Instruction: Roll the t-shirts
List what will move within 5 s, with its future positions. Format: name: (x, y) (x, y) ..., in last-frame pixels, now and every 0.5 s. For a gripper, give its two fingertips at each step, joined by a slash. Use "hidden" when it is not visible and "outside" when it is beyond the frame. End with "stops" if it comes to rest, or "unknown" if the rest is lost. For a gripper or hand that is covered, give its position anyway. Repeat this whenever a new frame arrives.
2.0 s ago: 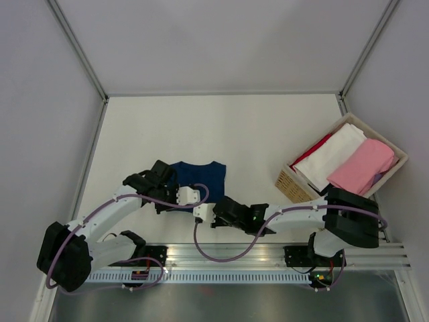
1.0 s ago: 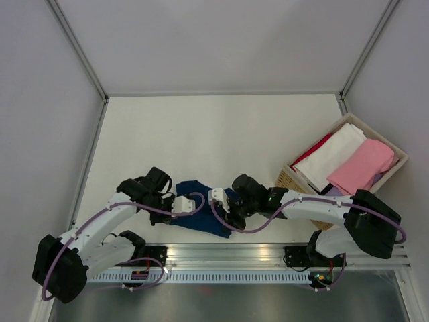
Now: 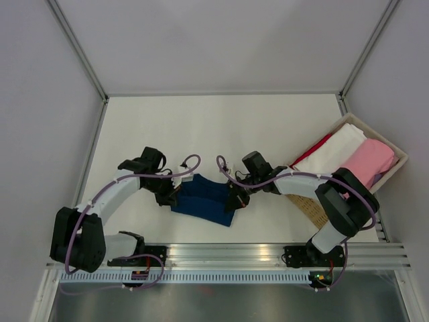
navy blue t-shirt: (203, 201) (199, 211) (199, 206) (198, 204) (197, 202) (196, 201) (194, 206) (192, 211) stops
robot's left gripper: (177, 204)/(177, 204) (174, 207)/(174, 207) (174, 204)/(174, 204) (172, 203)/(173, 203) (172, 202)/(172, 203) (165, 194)/(169, 201) (171, 192)/(175, 209) (171, 209)/(173, 230) (171, 213)/(171, 213) (168, 206)/(168, 206) (169, 207)/(169, 207)
robot's right gripper: (225, 210)/(225, 210) (224, 214)/(224, 214) (226, 198)/(228, 194) (220, 230)/(220, 213) (220, 216)/(219, 202) (221, 207)/(221, 207) (220, 214)/(220, 214) (218, 215)/(218, 215) (218, 224)/(218, 224) (218, 215)/(219, 208) (217, 218)/(219, 203)

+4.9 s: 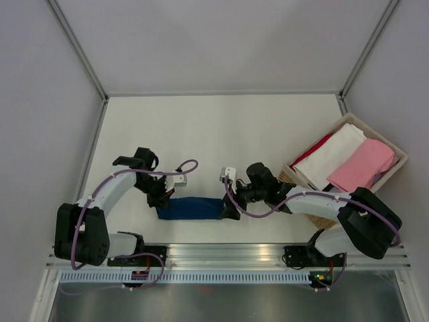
robot's left gripper: (169, 207)/(169, 207) (168, 208)/(168, 208) (168, 200)/(170, 205) (170, 199)/(170, 199) (171, 197)/(172, 197) (170, 196)/(171, 196) (170, 195)/(170, 196) (166, 193)/(170, 195) (159, 191)/(159, 191) (153, 187)/(156, 189) (161, 185)/(166, 188)
robot's right gripper: (219, 216)/(221, 202) (212, 213)/(212, 213) (212, 219)/(212, 219) (212, 214)/(212, 214) (217, 206)/(217, 206) (223, 191)/(227, 189) (191, 219)/(194, 196) (197, 212)/(198, 192) (198, 210)/(200, 195) stops

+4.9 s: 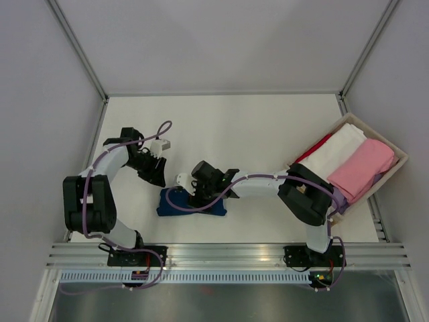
robot's left gripper: (159, 181)/(165, 185) (166, 189)/(167, 190) (163, 195)/(163, 195) (161, 200)/(161, 200) (160, 198)/(160, 198) (156, 183)/(165, 190) (168, 194)/(168, 194) (169, 191)/(169, 191) (168, 191)/(168, 191) stops
robot's right gripper: (199, 210)/(202, 196) (200, 210)/(203, 195) (200, 211)/(204, 195) (208, 219)/(211, 199) (210, 213)/(211, 204) (212, 209)/(215, 203) (212, 208)/(221, 195) (204, 214)/(208, 192) (195, 205)/(199, 182) (192, 214)/(195, 192) (196, 207)/(200, 187)

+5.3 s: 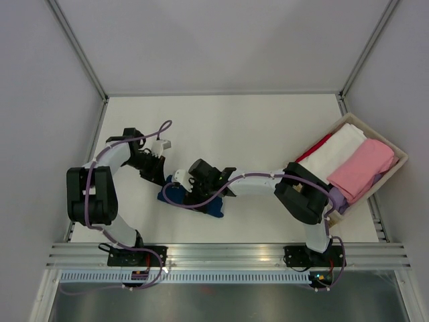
navy blue t-shirt: (192, 197) (192, 197) (192, 198) (192, 198) (199, 190) (206, 181) (225, 155) (284, 132) (345, 141) (355, 154) (340, 145)
robot's left gripper: (164, 184)/(165, 185) (166, 179)/(169, 180) (169, 177)/(169, 177) (165, 178)/(165, 178) (154, 174)/(154, 174) (151, 171)/(151, 171) (151, 170)/(151, 170) (155, 145)/(155, 145) stops
robot's right gripper: (195, 209)/(200, 190) (195, 209)/(200, 191) (196, 207)/(199, 194) (196, 207)/(199, 197) (204, 201)/(207, 194) (213, 189)/(216, 183) (220, 164)/(225, 160) (300, 120)/(308, 120) (353, 145)/(360, 149) (343, 154)/(350, 158) (327, 148)/(334, 152)

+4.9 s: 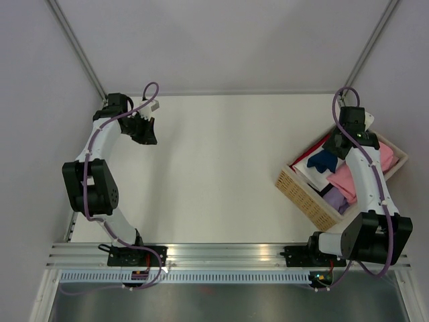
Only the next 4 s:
robot's right gripper: (328, 148)/(334, 152) (321, 146)/(338, 157) (334, 136)/(356, 150) (341, 128)/(360, 143) (341, 128)/(356, 140) (340, 128)/(357, 142) (345, 144)/(353, 152) (334, 166)/(335, 168) (346, 163)/(354, 173)

